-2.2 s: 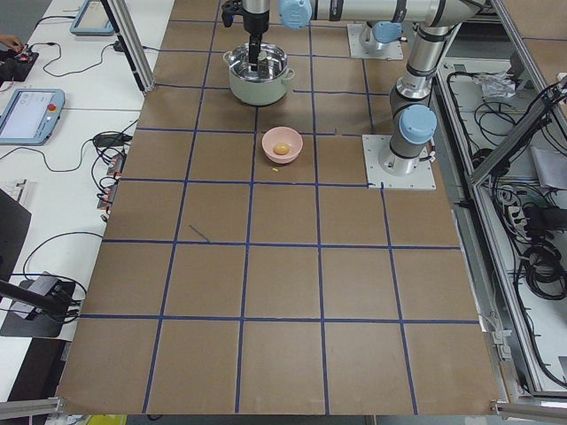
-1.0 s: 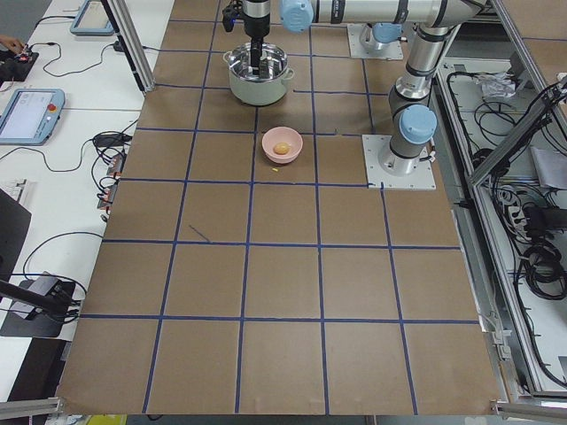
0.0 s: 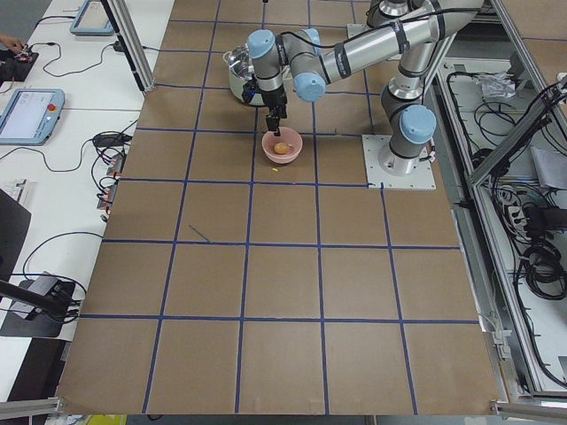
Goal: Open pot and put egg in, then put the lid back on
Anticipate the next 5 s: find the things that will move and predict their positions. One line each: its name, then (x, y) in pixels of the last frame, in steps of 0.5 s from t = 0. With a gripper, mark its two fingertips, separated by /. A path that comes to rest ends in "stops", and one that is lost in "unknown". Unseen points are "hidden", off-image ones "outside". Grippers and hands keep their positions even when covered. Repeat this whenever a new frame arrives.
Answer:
glass pot lid: (258, 60) (258, 60) (258, 60) (258, 60) (258, 60) (257, 61) (257, 61) (257, 55) (258, 40) (260, 27) (264, 17)
robot's left gripper: (279, 136)/(284, 120) (281, 150)/(287, 134) (281, 151)/(288, 135) (281, 152)/(288, 137) (282, 156)/(290, 140) (282, 157)/(290, 142) (282, 157)/(290, 142) (279, 150)/(287, 135) (279, 151)/(288, 137) (276, 152)/(284, 137) (273, 153)/(281, 138)
robot's right gripper: (264, 2)/outside (260, 9)/outside (253, 19)/(253, 7) (244, 39)/(246, 27) (249, 55)/(251, 42) (252, 58)/(254, 45) (254, 60)/(257, 48) (253, 59)/(255, 50) (253, 42)/(254, 35) (256, 12)/(257, 6) outside

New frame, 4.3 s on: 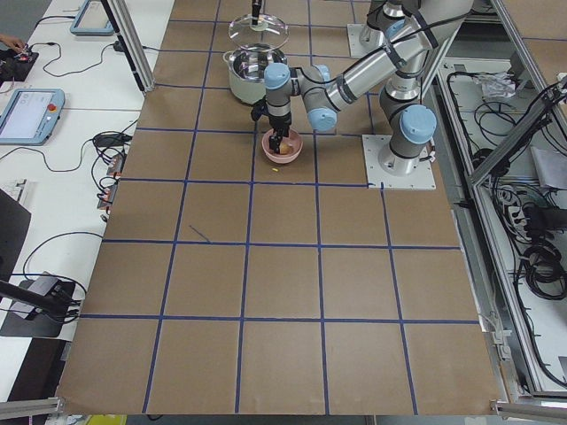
brown egg: (283, 149) (282, 149) (282, 149) (282, 149) (282, 149) (282, 148) (281, 148) (280, 148) (278, 148) (278, 137) (278, 125)
glass pot lid: (259, 32) (262, 21) (266, 11) (270, 0) stops
robot's left gripper: (278, 153)/(286, 138) (274, 153)/(282, 138) (273, 153)/(281, 138) (273, 153)/(281, 138) (273, 155)/(281, 140) (273, 156)/(280, 141) (273, 157)/(280, 143) (275, 156)/(279, 148) (275, 156)/(279, 148) (274, 154)/(278, 146) (276, 136)/(279, 127)
robot's right gripper: (254, 25)/(255, 18) (259, 0)/outside outside outside outside outside stops

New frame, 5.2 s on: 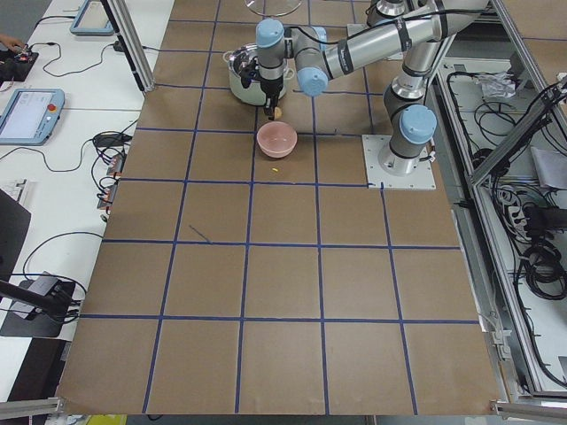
brown egg: (276, 112) (260, 72) (255, 61) (257, 67) (259, 71) (261, 72) (263, 67) stops
glass pot lid: (273, 0) hidden hidden hidden hidden hidden hidden (263, 26) (260, 50) (263, 61) (259, 63)
robot's left gripper: (272, 120)/(274, 111) (254, 76)/(256, 68) (251, 63)/(252, 56) (254, 77)/(256, 69) (257, 79)/(259, 71) (257, 74)/(260, 63) (274, 54)/(277, 41) (277, 61)/(280, 46) (275, 68)/(277, 51) stops
robot's right gripper: outside outside outside outside outside outside outside (259, 21)/(260, 14) (255, 47)/(257, 41) (256, 57)/(258, 51) (254, 57)/(255, 50)

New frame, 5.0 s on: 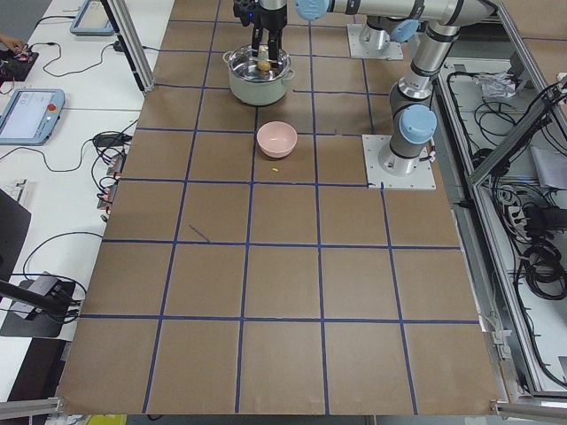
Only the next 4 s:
robot's right gripper: (254, 57)/(256, 50) (253, 55)/(254, 48) (253, 55)/(253, 49) (251, 54)/(252, 48) (250, 54)/(251, 47) (247, 48)/(249, 36) (243, 6)/outside outside outside

